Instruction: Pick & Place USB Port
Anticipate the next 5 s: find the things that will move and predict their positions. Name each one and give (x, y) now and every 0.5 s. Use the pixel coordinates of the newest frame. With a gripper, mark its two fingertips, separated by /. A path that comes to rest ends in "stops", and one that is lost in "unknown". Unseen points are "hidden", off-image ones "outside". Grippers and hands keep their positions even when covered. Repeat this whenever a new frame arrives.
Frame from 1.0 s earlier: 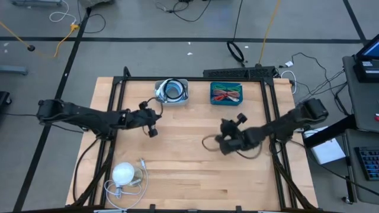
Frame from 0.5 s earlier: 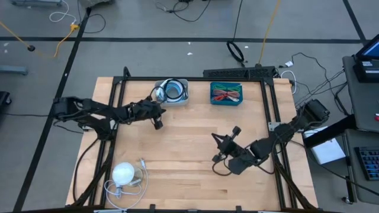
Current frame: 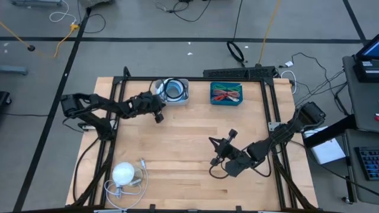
robot's left gripper: (165, 105)/(165, 105) (169, 111)/(169, 111) (152, 112)/(152, 112) (148, 119)/(148, 119) (150, 113)/(150, 114) stops
robot's right gripper: (209, 138)/(209, 138) (208, 140)/(208, 140) (213, 130)/(213, 130) (229, 130)/(229, 130) (232, 129)/(232, 129) stops

